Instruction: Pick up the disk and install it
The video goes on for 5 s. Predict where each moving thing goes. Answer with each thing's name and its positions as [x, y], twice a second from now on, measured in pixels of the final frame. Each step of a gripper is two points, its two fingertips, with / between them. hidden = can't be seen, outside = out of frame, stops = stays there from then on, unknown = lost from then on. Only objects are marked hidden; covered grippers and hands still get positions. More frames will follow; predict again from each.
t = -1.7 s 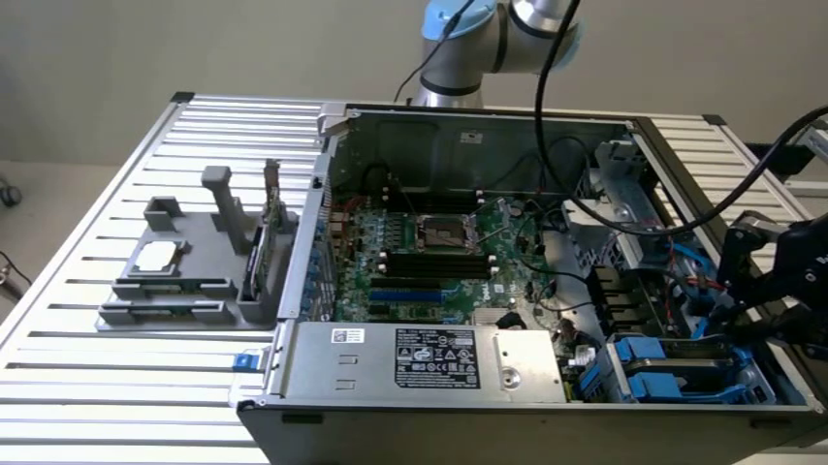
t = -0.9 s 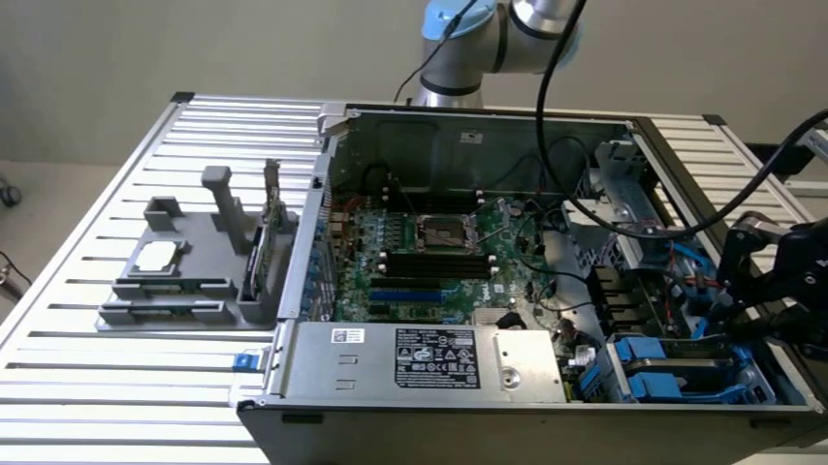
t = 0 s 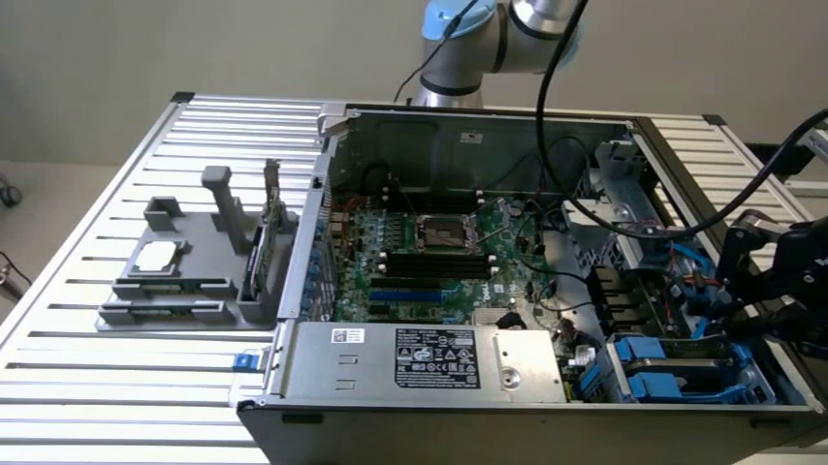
gripper: [724, 335]/[705, 318] [723, 335]/[704, 318] [722, 336]/[703, 319] [721, 335]/[703, 319] [715, 330]/[709, 324] [714, 330]/[708, 324] [709, 328]/[703, 322] [707, 322]/[701, 317] stops

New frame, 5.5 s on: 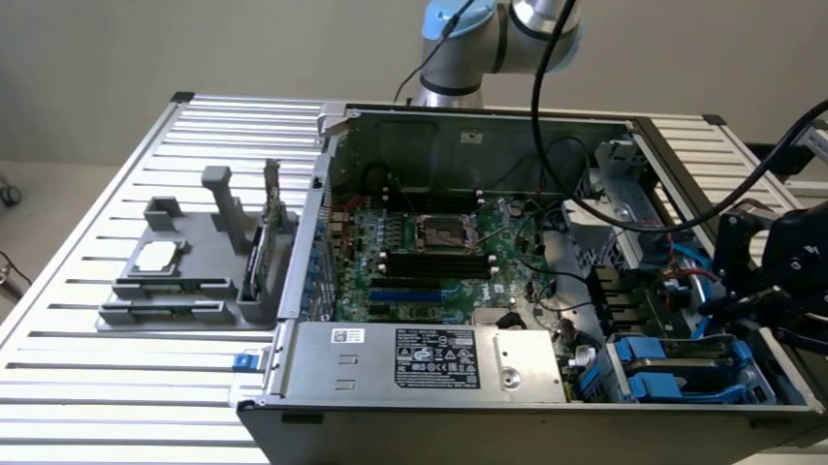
gripper: [706, 321]/[701, 314] [705, 320]/[700, 314] [704, 320]/[699, 314] [705, 320]/[700, 313] [700, 320]/[695, 313] [698, 323]/[693, 317] [698, 327]/[693, 320] [702, 325]/[697, 318] [705, 329]/[700, 322] [709, 338]/[704, 331] [711, 341]/[706, 334]

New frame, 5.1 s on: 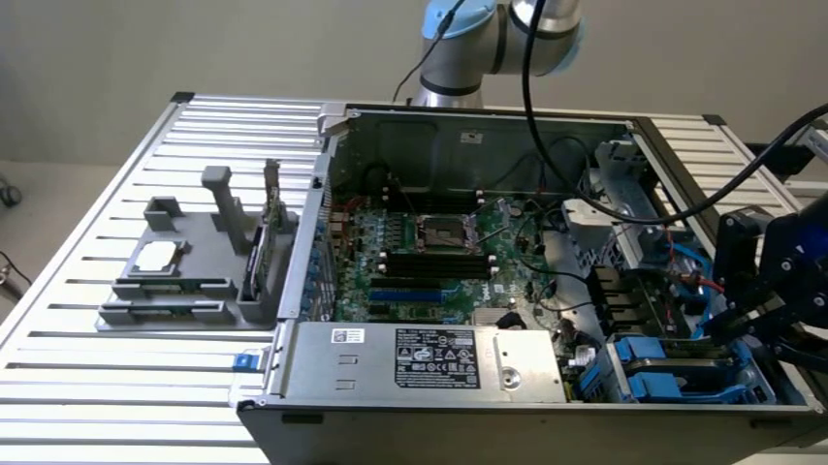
gripper: [711, 341]/[706, 334] [712, 341]/[707, 334] [712, 341]/[708, 334] [711, 344]/[706, 336] [706, 347]/[701, 339] [702, 349]/[698, 341] [701, 349]/[697, 341] [697, 348]/[693, 340] [690, 343]/[686, 336] [687, 339]/[683, 331] [684, 333]/[680, 326]

